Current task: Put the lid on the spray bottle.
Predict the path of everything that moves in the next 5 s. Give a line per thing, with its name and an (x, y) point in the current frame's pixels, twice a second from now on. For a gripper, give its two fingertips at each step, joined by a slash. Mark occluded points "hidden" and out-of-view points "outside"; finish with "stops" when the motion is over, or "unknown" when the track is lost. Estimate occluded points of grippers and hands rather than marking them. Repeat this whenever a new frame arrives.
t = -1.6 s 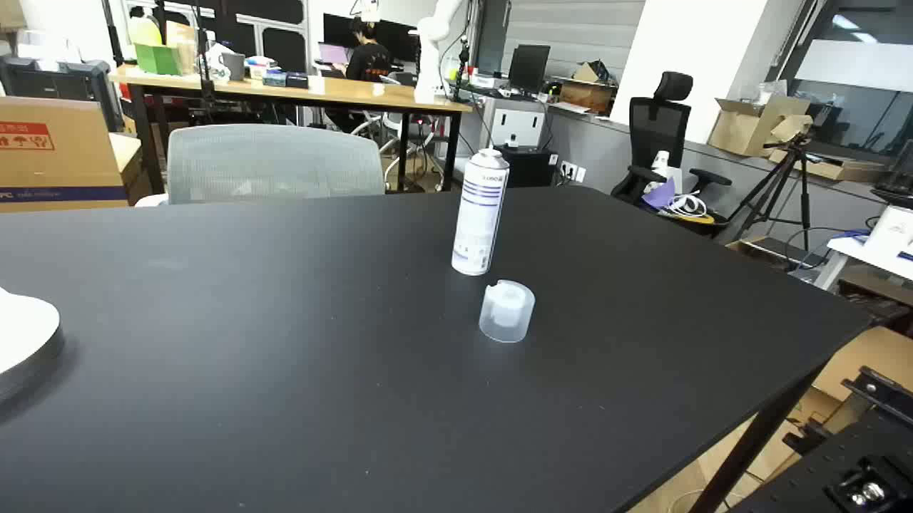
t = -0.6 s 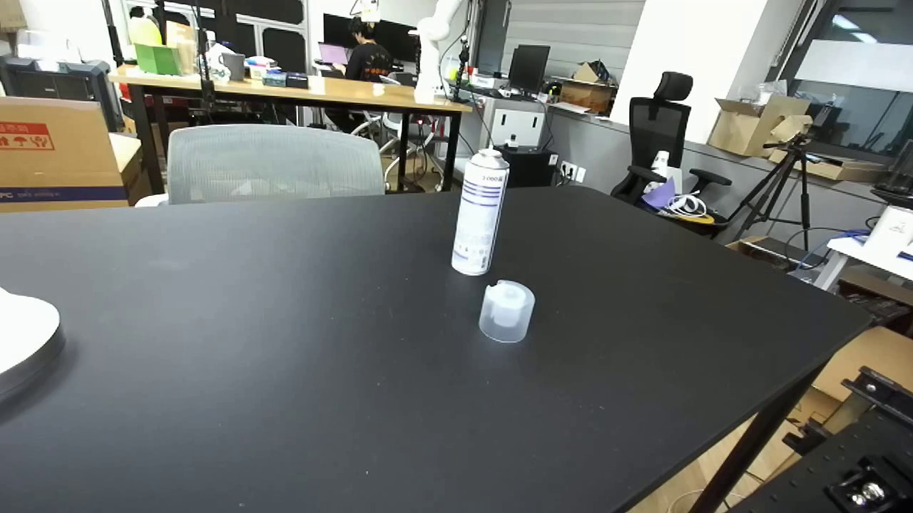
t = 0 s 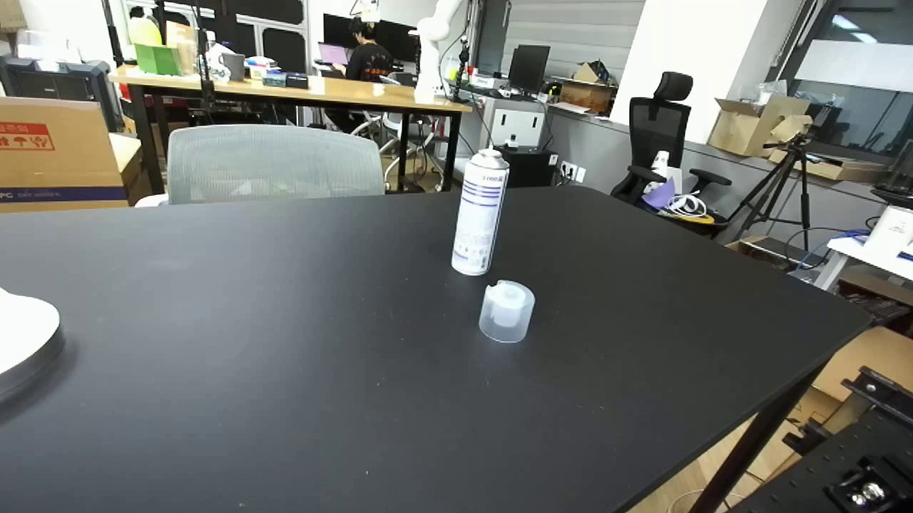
translucent plastic lid: (506, 312) (506, 312) (506, 312) (506, 312) (506, 312) (506, 312) (506, 313) (504, 314) (506, 311) (520, 243) (524, 183)
gripper: outside (603, 38)/(562, 39) (610, 148)/(572, 170) (604, 162)/(565, 185) (578, 226)/(542, 251) (546, 257)/(509, 282) (530, 271)/(494, 296) (518, 285)/(486, 310) (516, 291)/(492, 310) (528, 229)/(503, 244) (545, 143)/(519, 151)

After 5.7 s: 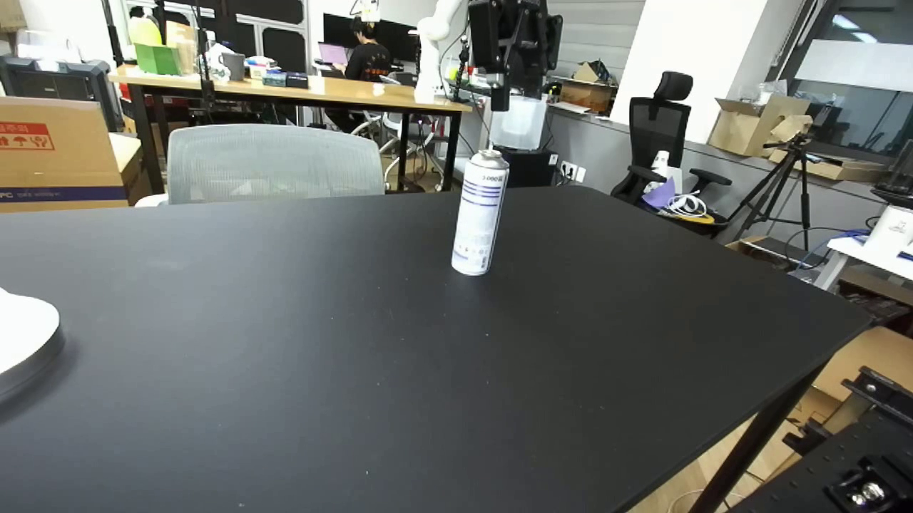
translucent plastic lid: (518, 123) (511, 126) (501, 130) (487, 136) (484, 136) (490, 141) stops
gripper: (529, 109)/(501, 111) (525, 112)/(497, 114) (514, 117)/(486, 120) (494, 125)/(467, 128) (494, 126)/(467, 128) (502, 131)/(475, 133) (505, 132)/(477, 133) stops

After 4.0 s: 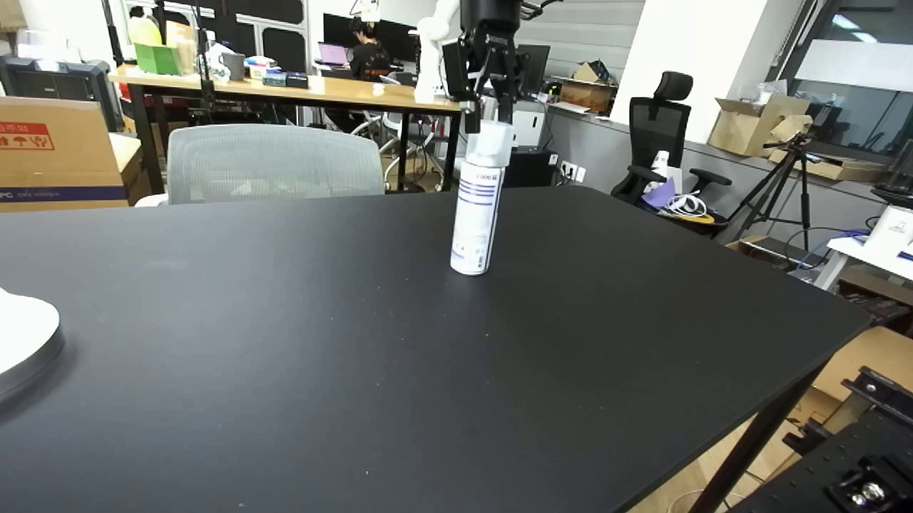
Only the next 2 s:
gripper: (503, 133)/(475, 134) (502, 133)/(474, 134) (508, 136)/(478, 136) (513, 134)/(472, 135) (500, 105)/(459, 112)

